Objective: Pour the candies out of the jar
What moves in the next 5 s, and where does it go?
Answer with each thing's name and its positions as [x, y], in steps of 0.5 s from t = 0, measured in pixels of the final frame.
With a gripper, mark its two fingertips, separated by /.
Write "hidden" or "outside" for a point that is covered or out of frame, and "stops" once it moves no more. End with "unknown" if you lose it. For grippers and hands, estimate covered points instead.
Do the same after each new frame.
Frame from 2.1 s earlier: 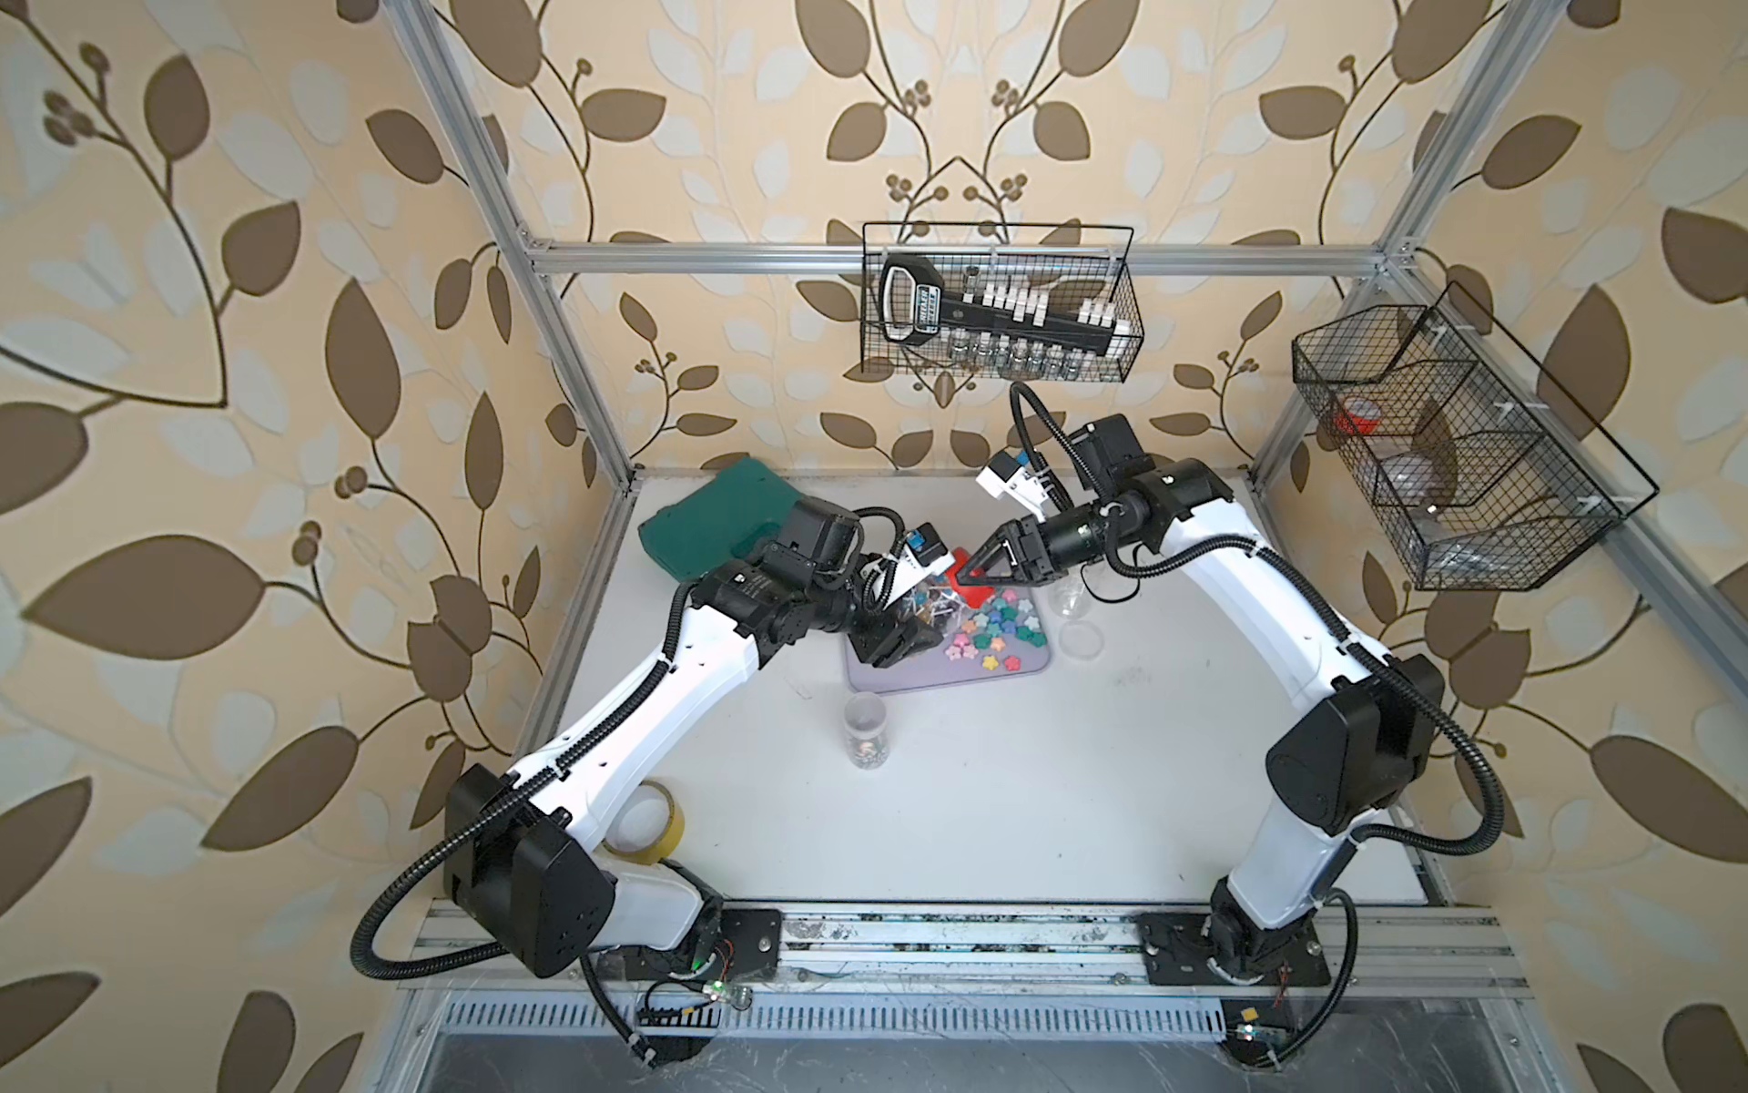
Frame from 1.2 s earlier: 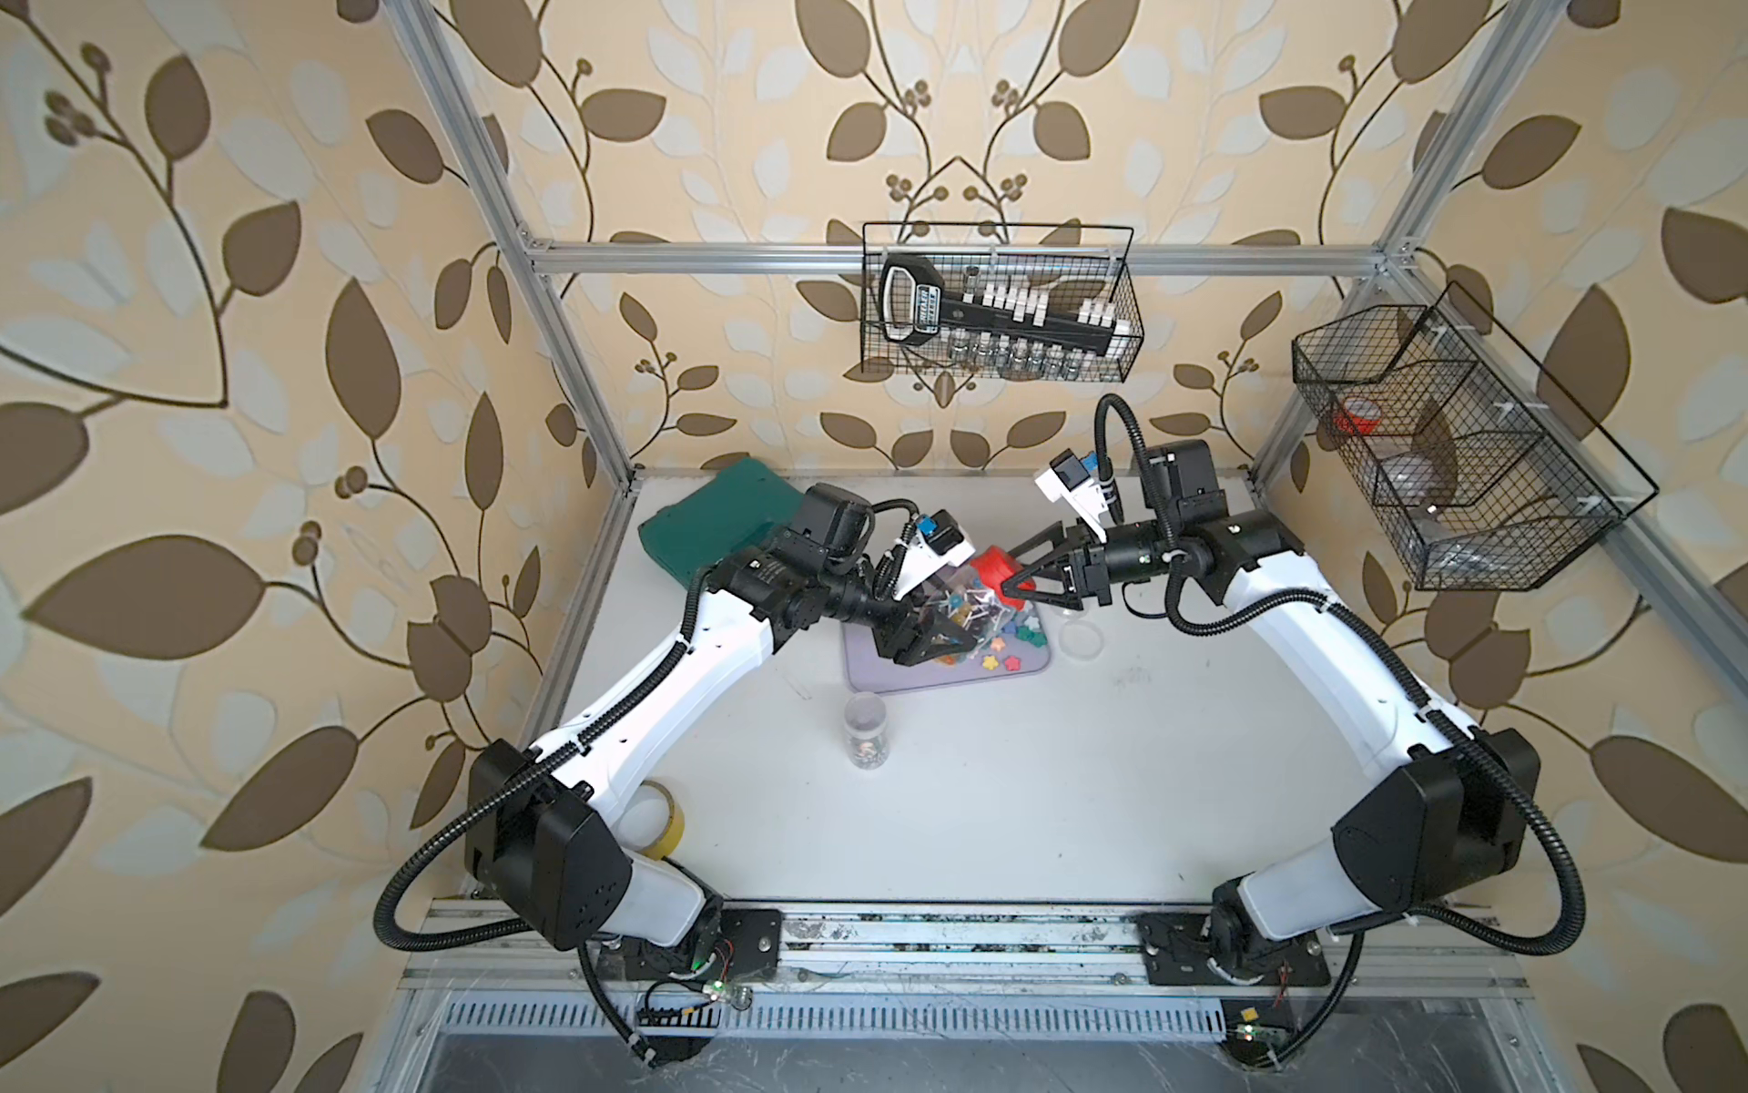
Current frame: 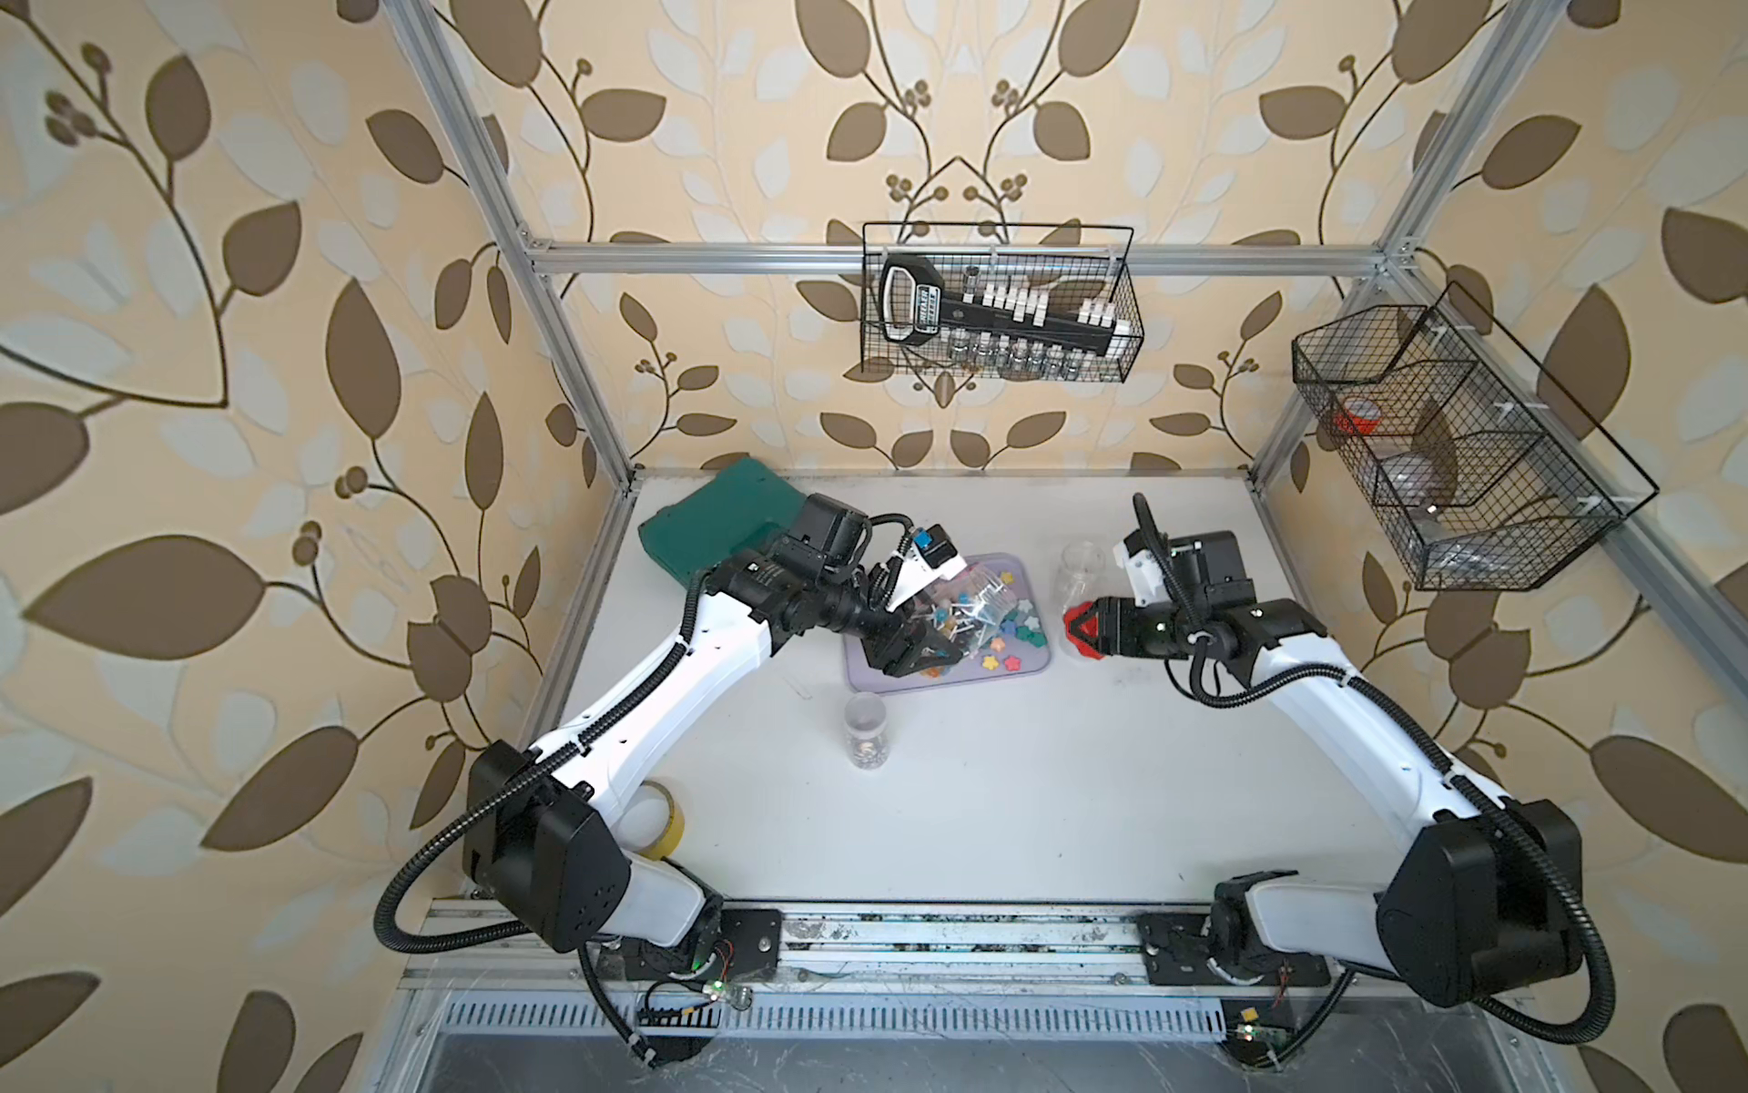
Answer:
red lid: [1087, 628] [1088, 657] [1089, 685] stops
large clear jar: [950, 612] [946, 611] [941, 610] [928, 614] [898, 634] [885, 643] [894, 639] [900, 643] stops
robot's left gripper: [940, 616]/[958, 655] [931, 618]/[952, 655] [922, 617]/[945, 653] [906, 620]/[935, 649] [885, 626]/[923, 645] [882, 639]/[924, 648] [881, 640]/[923, 634] [887, 649]/[928, 639] [886, 661]/[928, 651] [903, 659]/[943, 643] [908, 658]/[947, 639]
robot's right gripper: [1073, 628]/[1107, 631] [1079, 686]/[1121, 689] [1071, 694]/[1121, 697] [1063, 655]/[1116, 659] [1056, 631]/[1105, 639] [1036, 618]/[1079, 626] stops

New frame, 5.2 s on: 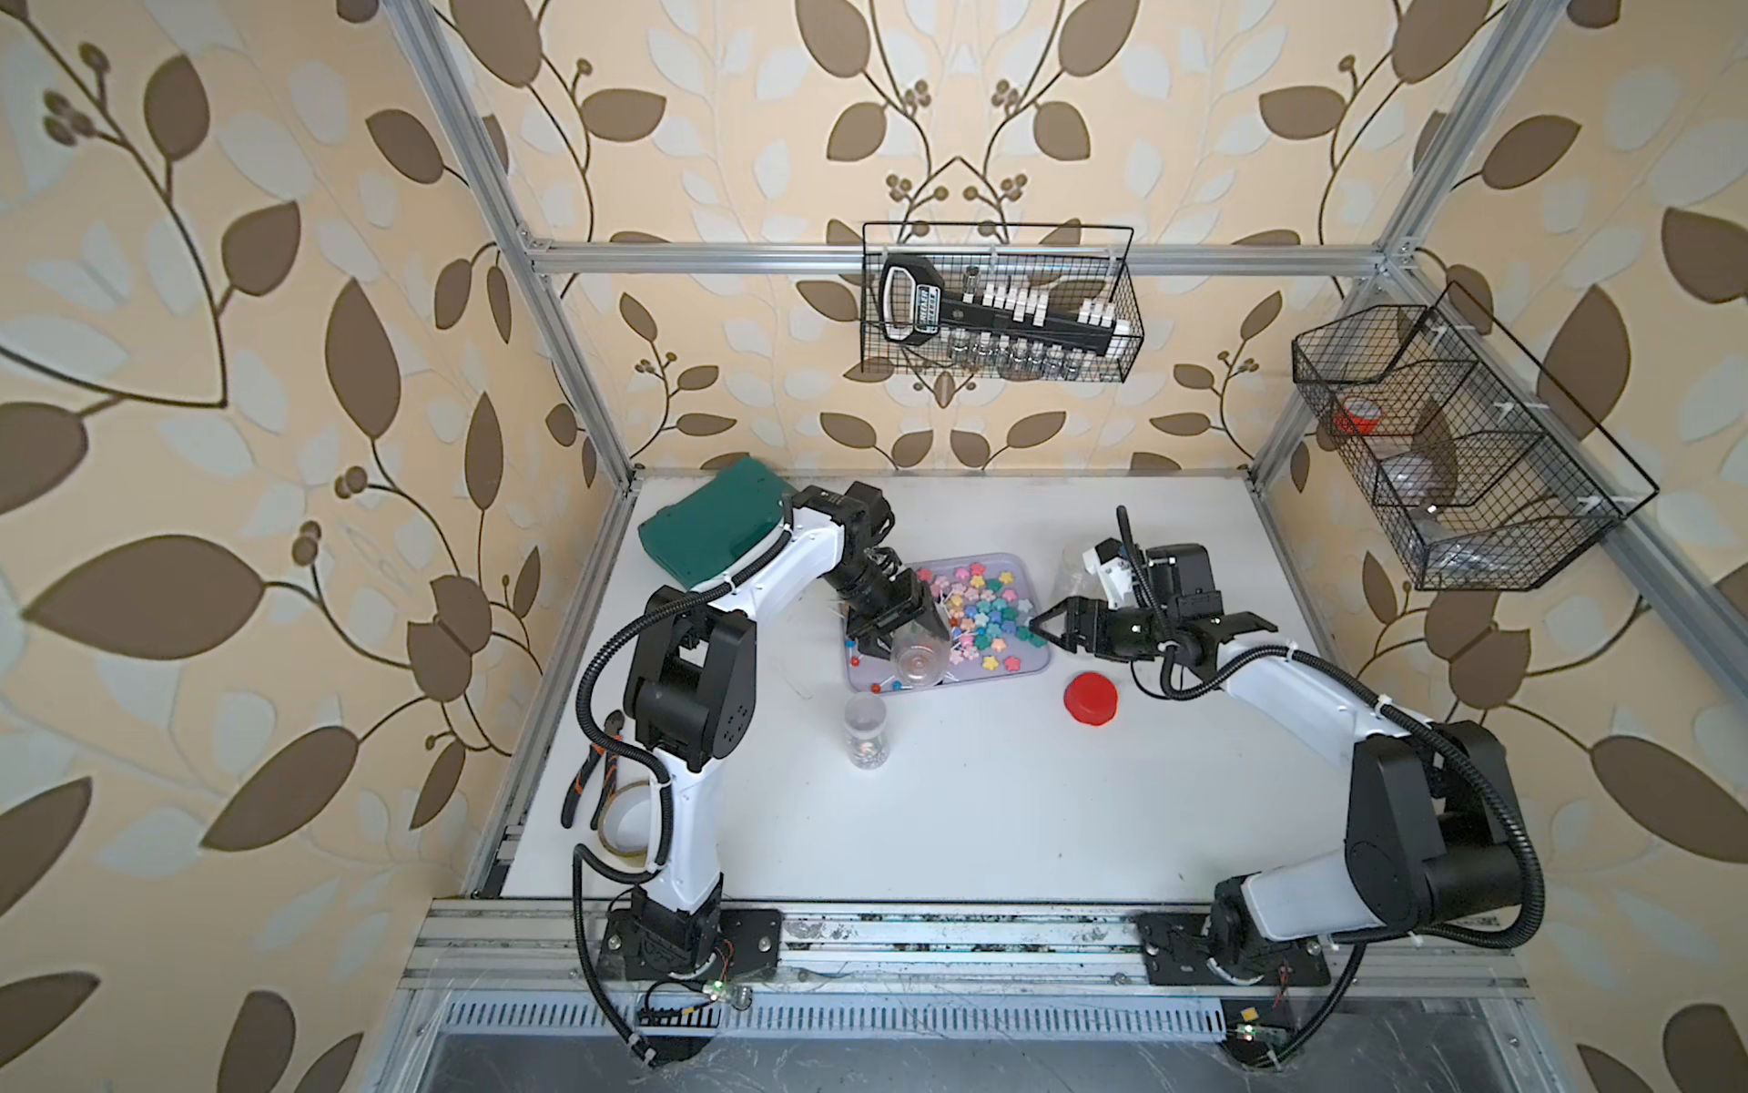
large clear jar: [915, 645] [916, 634] [909, 629] [904, 606] [906, 587] [920, 577] [921, 590] [925, 595] [931, 596] [937, 598] [1002, 577]
robot's left gripper: [908, 660]/[946, 639] [904, 660]/[943, 637] [892, 659]/[933, 641] [881, 621]/[923, 618] [878, 597]/[914, 618] [898, 580]/[931, 611] [910, 588]/[939, 623] [913, 590]/[941, 624] [916, 592]/[943, 628] [905, 585]/[948, 635] [890, 551]/[941, 599]
robot's right gripper: [1032, 626]/[1067, 634] [1034, 625]/[1068, 634] [1035, 625]/[1069, 634] [1036, 592]/[1064, 597] [1014, 508]/[1039, 519] [958, 515]/[987, 522] [953, 544]/[979, 548] [954, 561]/[969, 563] [964, 565]/[965, 566] [968, 571]/[970, 572] [1042, 550]/[1044, 550]

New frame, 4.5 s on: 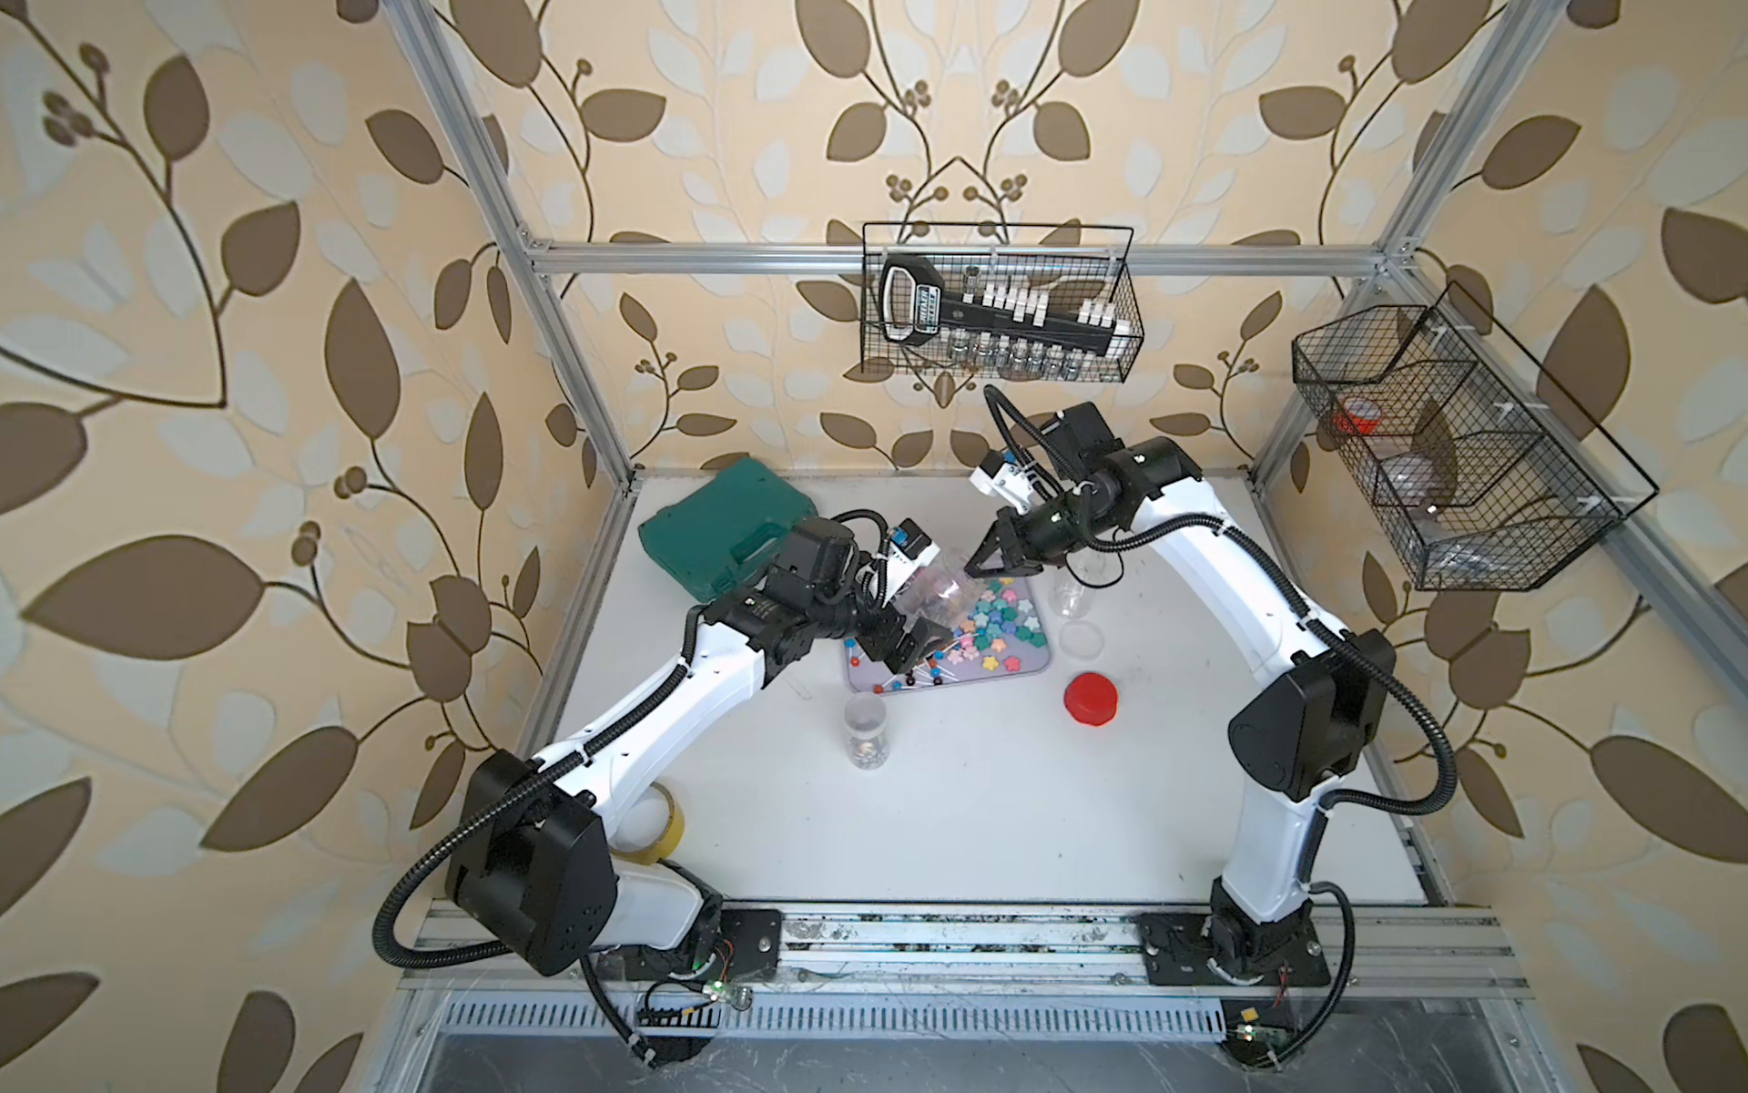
large clear jar: [937, 598] [1002, 577] [1027, 536] [1035, 506] [1038, 525] [1047, 536] [1051, 540] [1054, 541] [1058, 536] [1062, 530] hidden
robot's left gripper: [905, 585]/[948, 635] [890, 551]/[941, 600] [864, 551]/[927, 579] [867, 554]/[930, 581] [870, 555]/[933, 584] [867, 558]/[931, 586] [866, 567]/[929, 594] [866, 567]/[929, 594] [866, 568]/[929, 594] [842, 559]/[909, 581] [717, 546]/[786, 528]
robot's right gripper: [968, 571]/[970, 572] [1042, 550]/[1044, 550] [1082, 486]/[1085, 486] [1069, 483]/[1072, 483] [1063, 503]/[1065, 503] [1072, 516]/[1074, 516] [1077, 519]/[1081, 519] [1073, 519]/[1090, 518] [1070, 483]/[1098, 483] [998, 505]/[1061, 491] [928, 635]/[982, 598]

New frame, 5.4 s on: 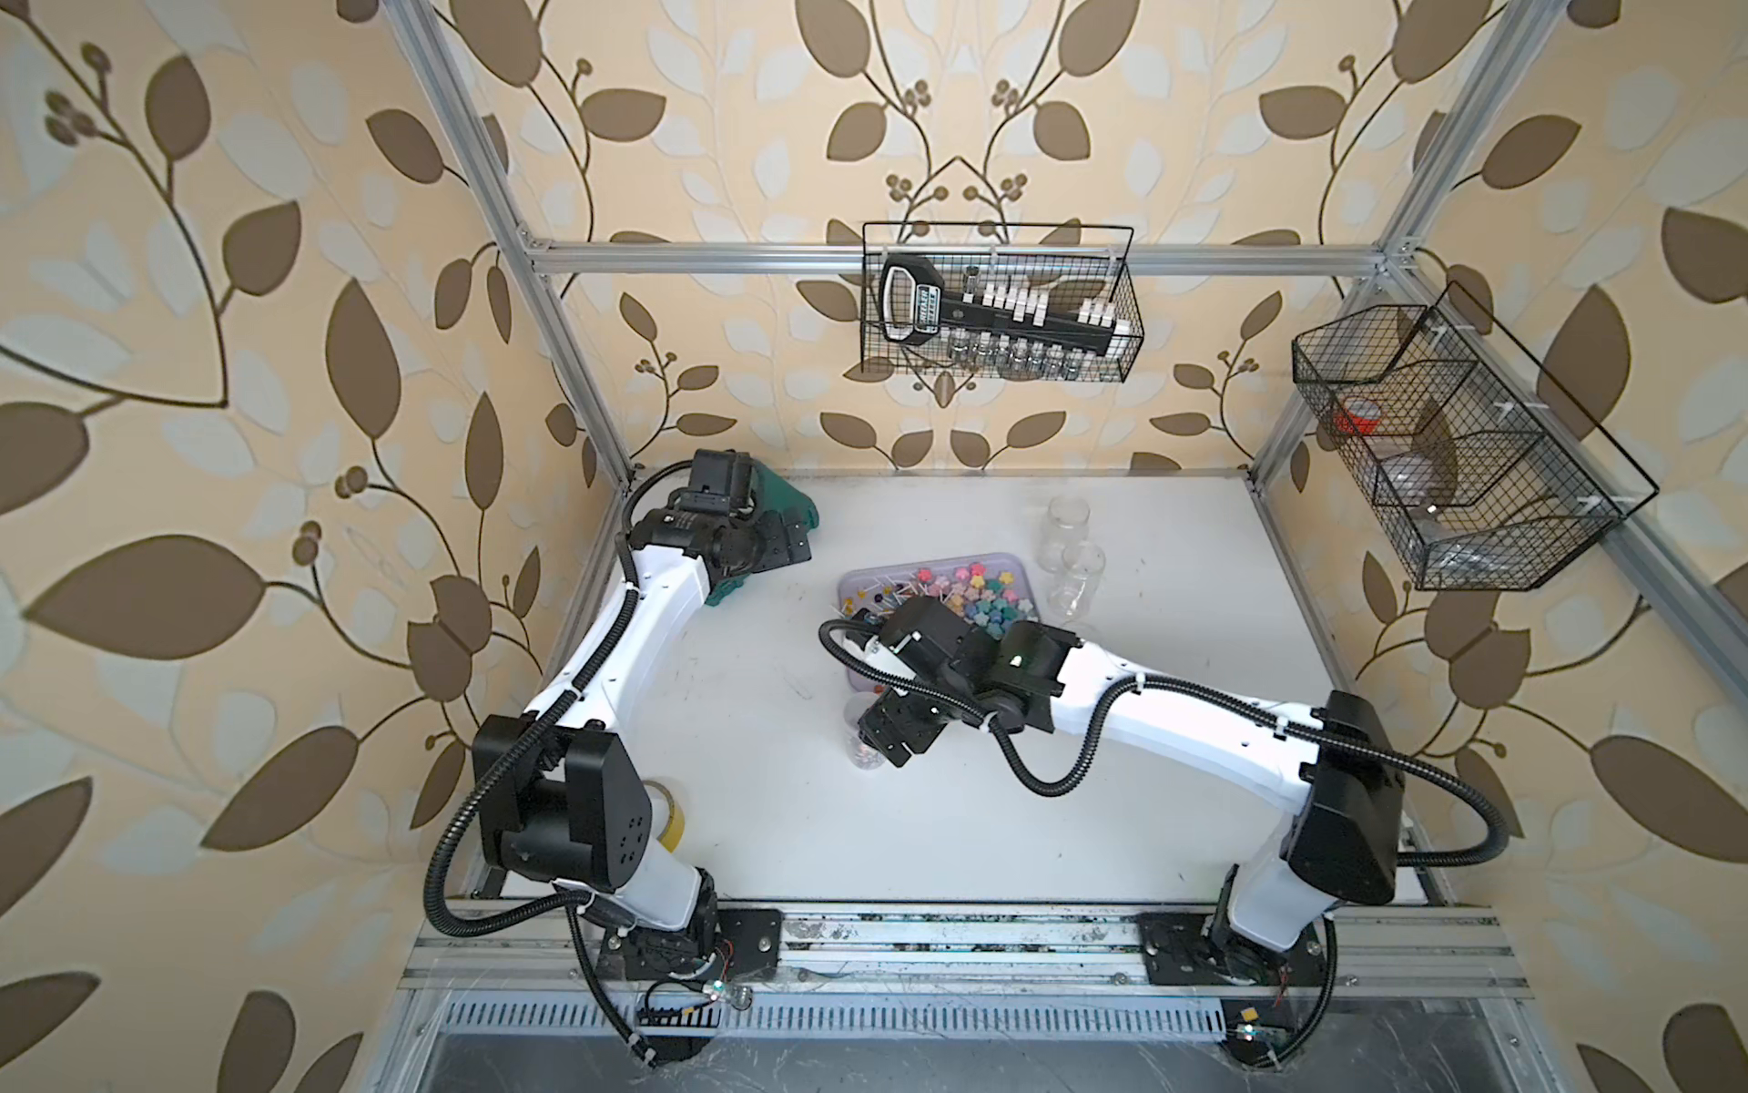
small clear jar with clear lid: [866, 730] [866, 730] [866, 730] [866, 730] [866, 730] [868, 728] [917, 668] [953, 610] [950, 595] [940, 594] [930, 593]
robot's left gripper: [733, 557]/[800, 540] [731, 559]/[799, 542] [731, 560]/[799, 542] [731, 560]/[799, 543] [731, 560]/[799, 543] [732, 560]/[799, 543] [761, 567]/[825, 556] [844, 570]/[884, 571] [894, 600]/[922, 618] [909, 606]/[934, 626] [919, 611]/[940, 631]
robot's right gripper: [865, 735]/[911, 683] [846, 727]/[887, 681] [851, 737]/[889, 692] [858, 736]/[888, 699] [853, 734]/[885, 694] [854, 726]/[878, 696] [905, 659]/[930, 640] [978, 585]/[1003, 579] [993, 558]/[1011, 559] [966, 569]/[977, 573] [947, 564]/[958, 568]

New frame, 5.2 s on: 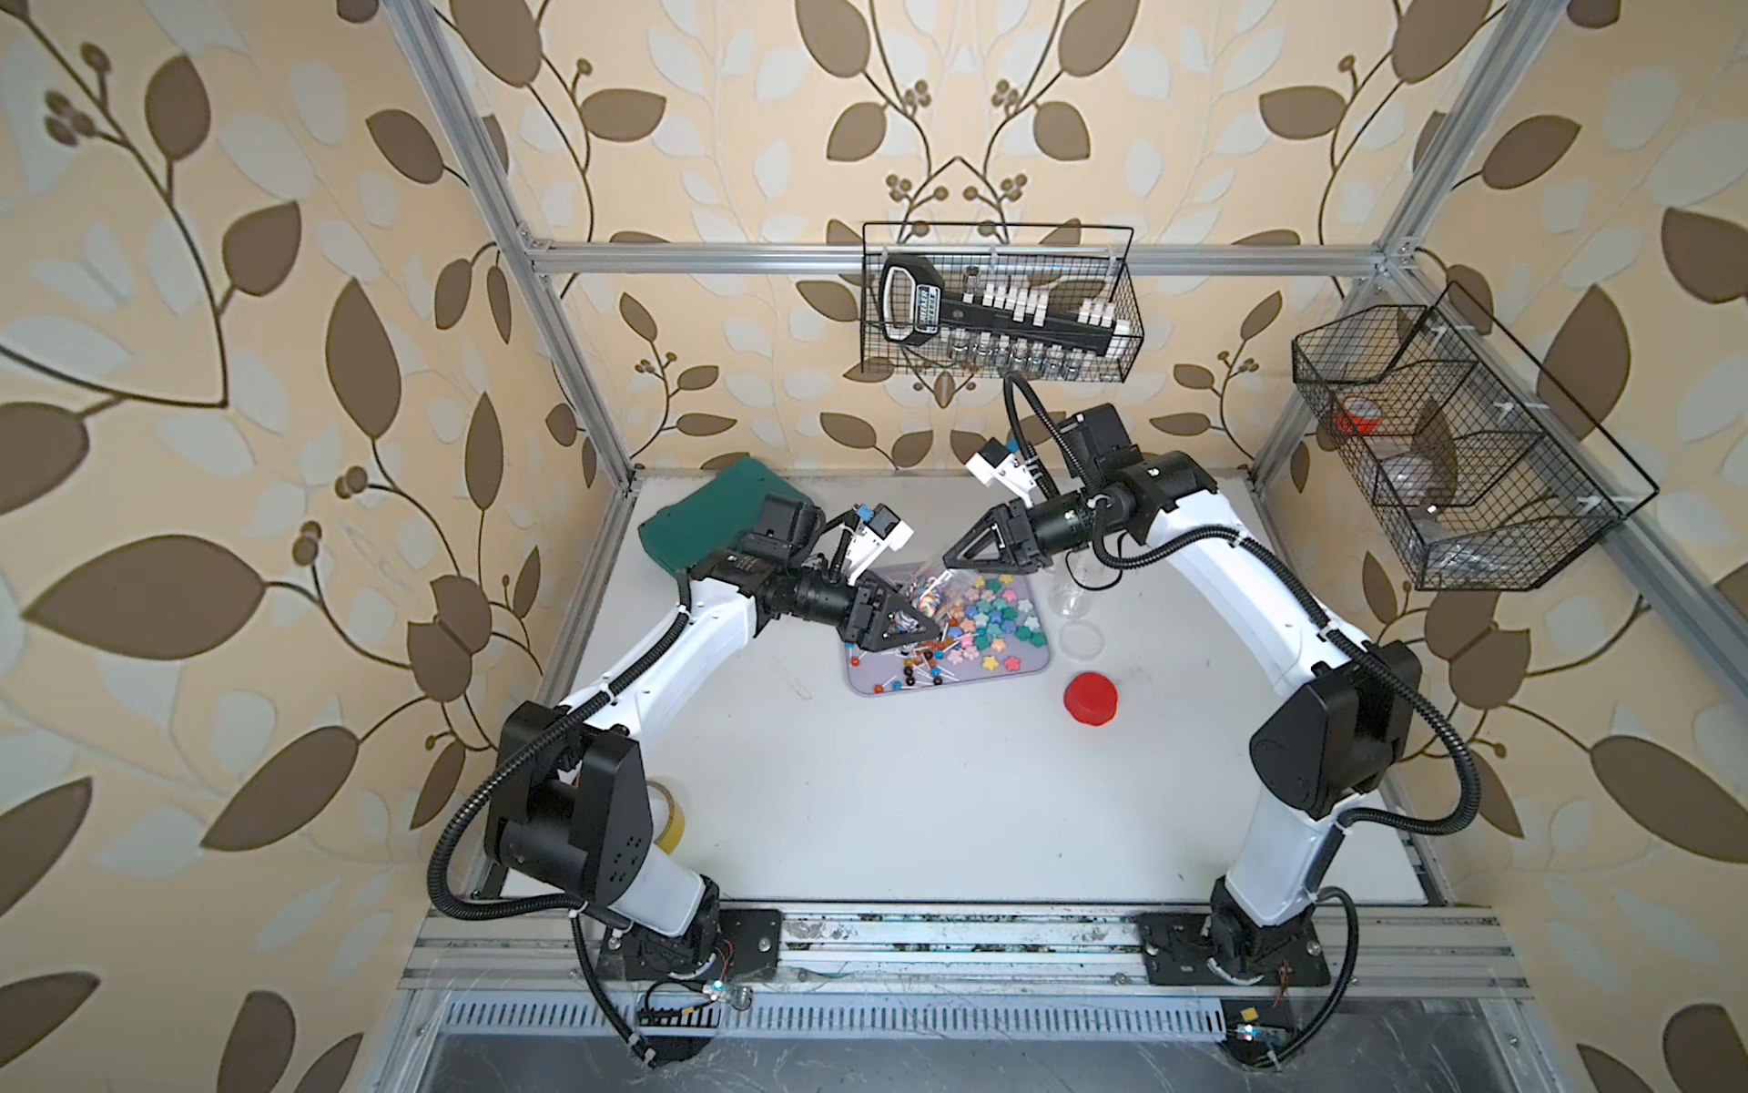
robot's left gripper: [921, 615]/[937, 631] [924, 617]/[936, 632] [926, 620]/[936, 634] [913, 624]/[927, 640] [891, 624]/[910, 648] [898, 641]/[913, 670] stops
robot's right gripper: [947, 560]/[958, 565] [950, 557]/[961, 563] [950, 558]/[961, 564] [965, 543]/[981, 555] [978, 567]/[990, 575] [960, 581]/[967, 578] [952, 599]/[959, 594] stops

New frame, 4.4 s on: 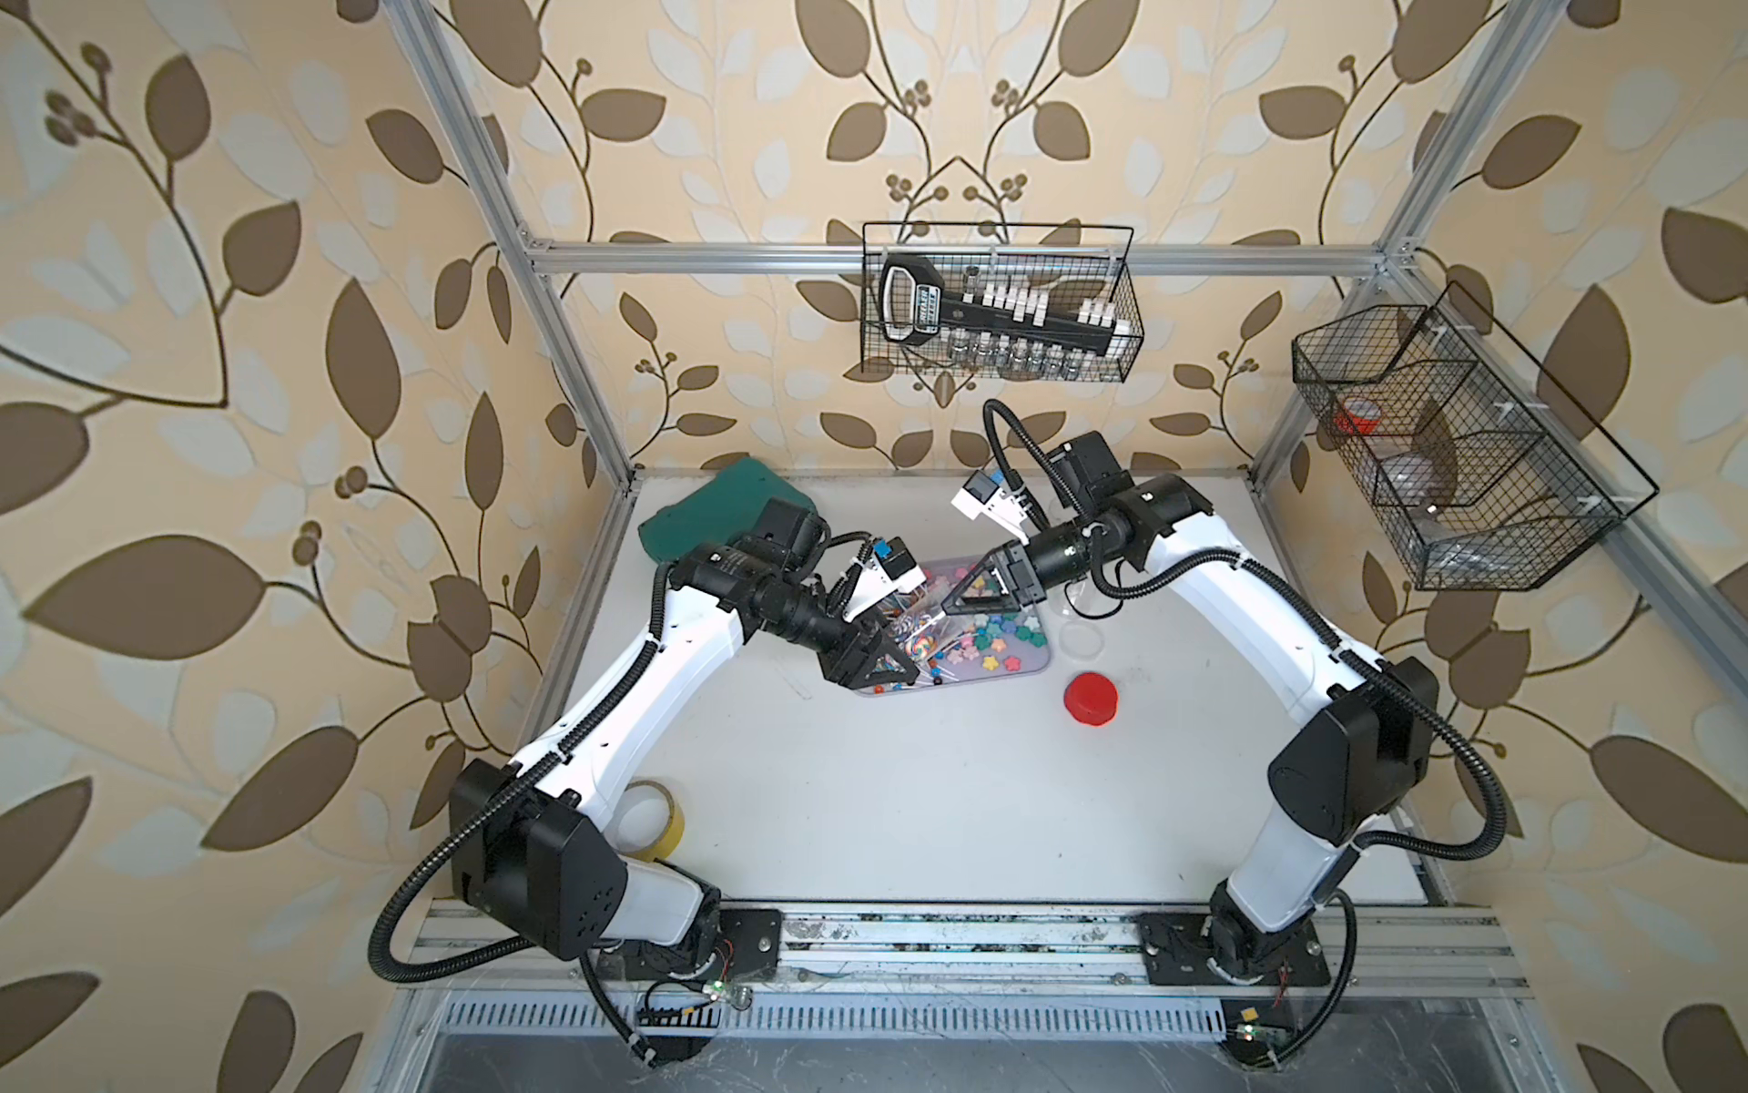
robot's right gripper: [944, 607]/[950, 601] [944, 607]/[950, 601] [948, 603]/[952, 598] [961, 603]/[959, 591] [974, 608]/[967, 589] [979, 557]/[982, 548] [964, 577]/[980, 587] [949, 571]/[963, 577] [937, 581]/[953, 587] stops

